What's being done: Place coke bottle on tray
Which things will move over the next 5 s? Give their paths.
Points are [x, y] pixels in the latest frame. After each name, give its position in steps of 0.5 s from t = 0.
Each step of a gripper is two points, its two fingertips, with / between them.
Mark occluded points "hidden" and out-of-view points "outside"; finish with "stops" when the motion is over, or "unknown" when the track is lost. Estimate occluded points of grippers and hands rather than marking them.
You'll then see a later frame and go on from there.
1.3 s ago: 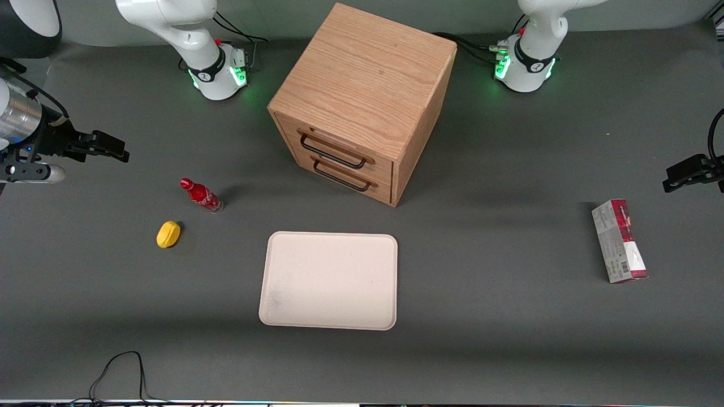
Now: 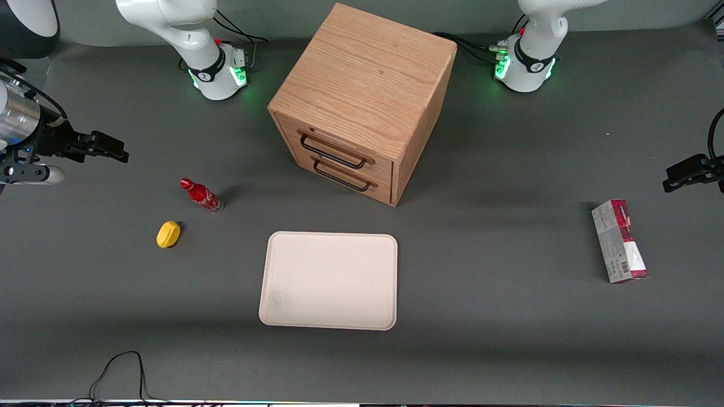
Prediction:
red coke bottle: [203, 196] [203, 196] [203, 196] [203, 196] [203, 196] [203, 196] [203, 196] [203, 196] [201, 202] [198, 217] [197, 233]
gripper: [87, 159]/[126, 159] [88, 157]/[127, 158] [94, 144]/[134, 145] [108, 130]/[147, 130] [150, 169]/[183, 169] [170, 186]/[200, 186] [175, 187]/[203, 188] [186, 188]/[198, 188] [175, 185]/[186, 186] [120, 177]/[133, 177] [171, 227]/[185, 229]

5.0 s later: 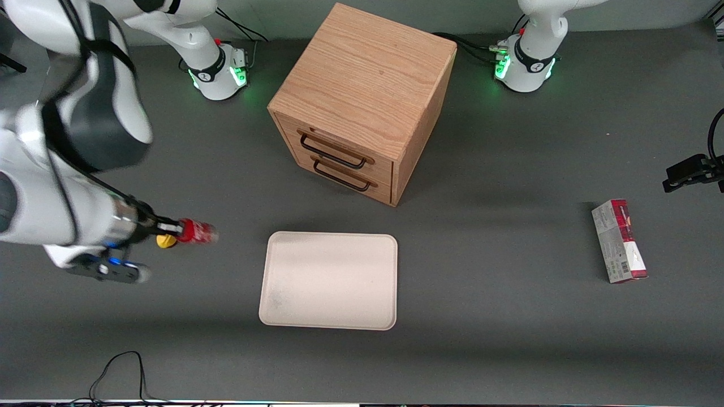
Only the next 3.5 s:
red coke bottle: [196, 232] [252, 282] [268, 294] [272, 294] stops
gripper: [170, 226]/[183, 228] [238, 277]/[250, 281] [251, 287]/[262, 291] [253, 287]/[268, 292] [242, 285]/[273, 296] [197, 239]/[233, 247] [119, 163]/[155, 165] [105, 144]/[143, 145]

